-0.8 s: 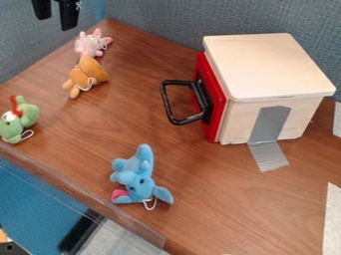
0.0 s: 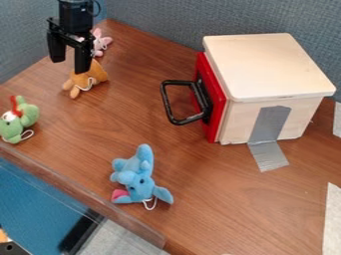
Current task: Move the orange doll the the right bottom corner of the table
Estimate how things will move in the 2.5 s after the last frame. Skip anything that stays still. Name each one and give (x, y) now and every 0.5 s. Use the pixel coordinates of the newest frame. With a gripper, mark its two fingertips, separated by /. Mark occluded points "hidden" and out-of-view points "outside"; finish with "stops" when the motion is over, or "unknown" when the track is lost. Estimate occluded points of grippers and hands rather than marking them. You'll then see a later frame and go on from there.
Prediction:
orange plush doll: (86, 76) (87, 73) (90, 71) (130, 86) (190, 113) (250, 139)
black robot gripper: (59, 61)/(82, 72) (65, 69)/(85, 79) (71, 75)/(88, 83) (111, 91)/(124, 99) (169, 118)/(181, 127) (227, 145)/(238, 155)

